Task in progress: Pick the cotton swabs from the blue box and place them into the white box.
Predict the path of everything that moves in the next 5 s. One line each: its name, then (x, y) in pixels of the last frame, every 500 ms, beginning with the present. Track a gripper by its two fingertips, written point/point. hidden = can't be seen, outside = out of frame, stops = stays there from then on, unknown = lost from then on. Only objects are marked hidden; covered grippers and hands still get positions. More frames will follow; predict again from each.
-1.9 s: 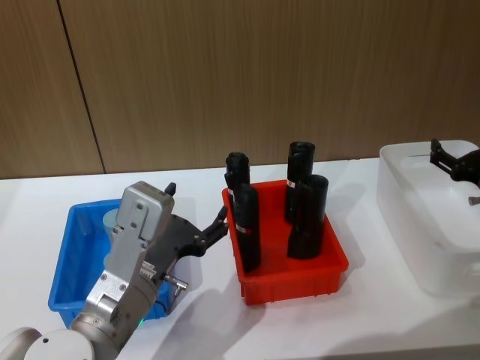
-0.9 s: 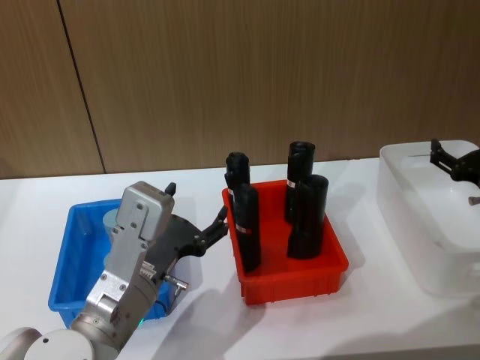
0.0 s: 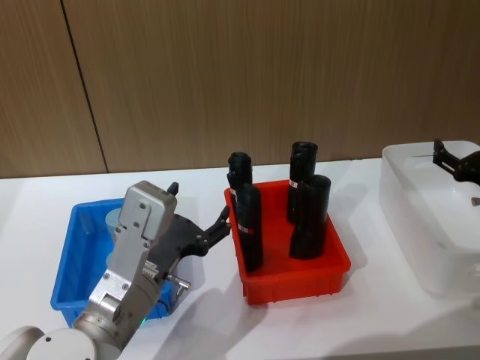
cotton swab jar with blue lid: (122, 272) (122, 272) (122, 272) (122, 272) (122, 272) (122, 272) (122, 272) (122, 272) (122, 272) (123, 267) (139, 247)
robot's left gripper: (173, 191)/(222, 214) (169, 199)/(217, 218) (139, 220)/(187, 230) (99, 249)/(147, 251) (79, 265)/(127, 265) (82, 263)/(129, 266) (88, 261)/(133, 266) (97, 262)/(141, 268) (99, 265)/(142, 271) (102, 266)/(131, 271) (109, 242)/(137, 249)

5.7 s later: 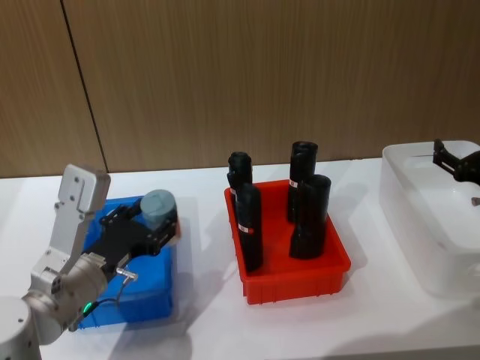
cotton swab jar with blue lid: (161, 218) (199, 214) (244, 210) (276, 204) (285, 202) (289, 202) stops
robot's left gripper: (142, 208)/(171, 219) (181, 202)/(207, 215) (230, 193)/(253, 210) (262, 186)/(283, 204) (272, 183)/(293, 203) (275, 182)/(295, 202) stops
robot's right gripper: (434, 141)/outside (434, 141)/outside (434, 141)/outside (434, 141)/outside (434, 141)/outside (427, 148)/(474, 131) (408, 169)/(449, 149) (388, 199)/(422, 174) (368, 211)/(395, 181) (345, 220)/(370, 188) (323, 232)/(346, 199)

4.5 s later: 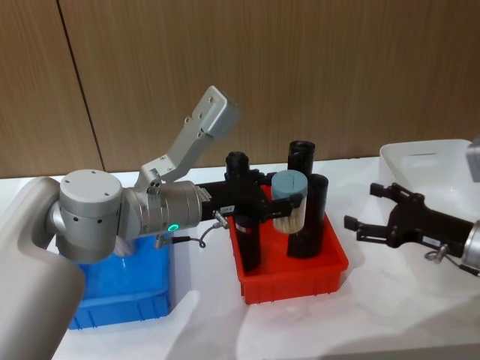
robot's right gripper: (345, 220)/(370, 188) (323, 232)/(346, 199) (312, 232)/(335, 200) (303, 229)/(325, 199) (292, 234)/(314, 204) (285, 233)/(306, 202) (282, 225)/(303, 195) (278, 225)/(298, 195) (274, 228)/(294, 197) (275, 223)/(290, 200) (276, 220)/(289, 201)

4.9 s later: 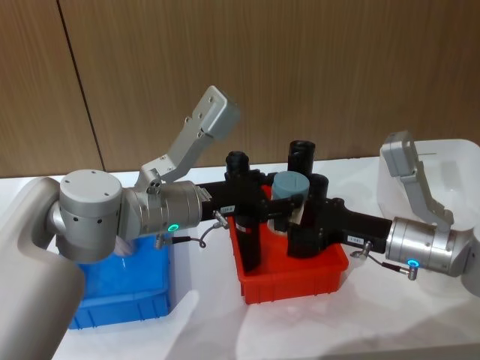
cotton swab jar with blue lid: (288, 202) (288, 202) (289, 200) (305, 192) (339, 174) (373, 155) (413, 141) (439, 155) (434, 184) (430, 187) (420, 194)
robot's left gripper: (276, 182)/(296, 202) (273, 180)/(299, 205) (270, 178)/(301, 208) (270, 178)/(301, 208) (270, 178)/(301, 208) (270, 178)/(301, 208) (270, 178)/(301, 208) (270, 178)/(301, 208) (270, 178)/(301, 208) (270, 178)/(301, 208) (257, 180)/(290, 210)
robot's right gripper: (276, 220)/(289, 201) (275, 219)/(288, 199) (276, 217)/(290, 198) (285, 213)/(299, 195) (311, 195)/(329, 180) (352, 169)/(372, 156) (398, 149)/(422, 139) (436, 147)/(470, 137) (444, 146)/outside (445, 142)/outside (436, 149)/(478, 136)

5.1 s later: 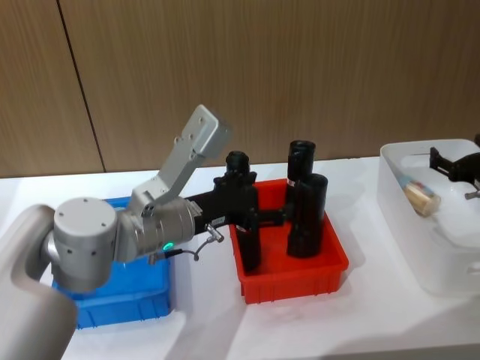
robot's left gripper: (252, 180)/(286, 210) (230, 182)/(268, 212) (207, 185)/(249, 212) (182, 190)/(229, 213) (173, 191)/(222, 214) stops
robot's right gripper: (432, 151)/(476, 138) (415, 164)/(458, 150) (396, 178)/(440, 163) (378, 193)/(422, 177) (360, 208)/(406, 191) (346, 221)/(394, 203) (345, 222)/(393, 204) (345, 221)/(393, 204) (345, 222)/(393, 204) (343, 222)/(389, 203) (336, 219)/(377, 199)

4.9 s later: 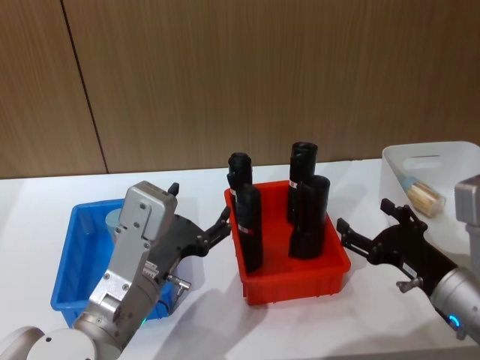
black roll of garbage bags: (307, 217) (307, 217) (307, 217) (307, 217) (307, 217) (307, 217) (307, 217) (307, 216) (306, 210) (308, 192) (323, 160)
robot's right gripper: (337, 221)/(380, 201) (332, 211)/(369, 192) (323, 200)/(357, 183) (313, 196)/(346, 179) (309, 193)/(341, 176) (307, 190)/(338, 174) (299, 191)/(329, 175) (294, 190)/(317, 178) (296, 184)/(310, 177) (300, 163)/(312, 156) (329, 118)/(342, 112)

